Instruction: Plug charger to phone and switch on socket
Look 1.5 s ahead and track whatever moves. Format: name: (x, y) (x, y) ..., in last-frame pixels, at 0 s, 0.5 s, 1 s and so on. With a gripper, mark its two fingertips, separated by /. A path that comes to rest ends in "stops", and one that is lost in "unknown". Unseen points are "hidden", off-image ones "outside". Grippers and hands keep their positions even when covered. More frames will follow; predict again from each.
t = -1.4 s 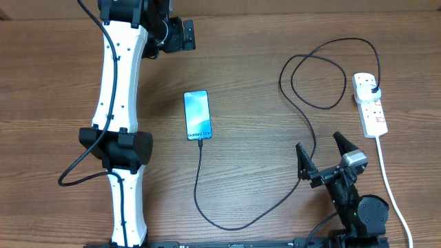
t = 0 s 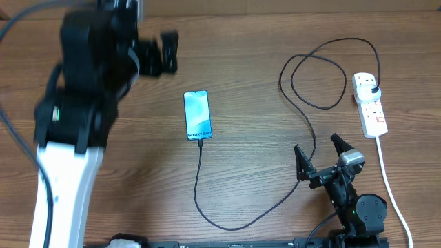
robot's left gripper: (131, 36)/(175, 40) (121, 105)/(163, 112) (119, 137)/(158, 142) (122, 143)/(160, 148)

